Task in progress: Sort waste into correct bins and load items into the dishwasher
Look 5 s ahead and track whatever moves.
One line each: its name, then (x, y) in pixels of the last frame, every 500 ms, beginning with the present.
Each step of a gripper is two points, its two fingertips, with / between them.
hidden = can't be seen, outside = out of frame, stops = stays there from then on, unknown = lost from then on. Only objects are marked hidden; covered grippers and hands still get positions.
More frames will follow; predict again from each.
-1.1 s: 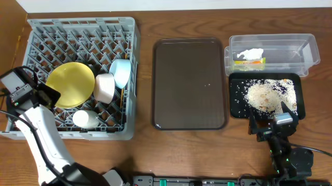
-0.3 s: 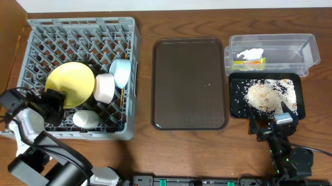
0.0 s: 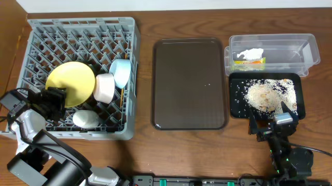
yellow plate: (70, 85) (72, 78) (67, 75) (51, 73) (53, 62) (62, 71) (63, 74) stops
left gripper: (66, 89)/(65, 94) (68, 89)/(67, 94) (60, 85)/(60, 89) (42, 78)/(48, 80) (53, 63)/(59, 63) (67, 69)/(73, 72) (84, 81)/(97, 83) (103, 95)/(126, 95) (102, 99)/(132, 98) (103, 101)/(134, 101) (109, 106)/(139, 105)

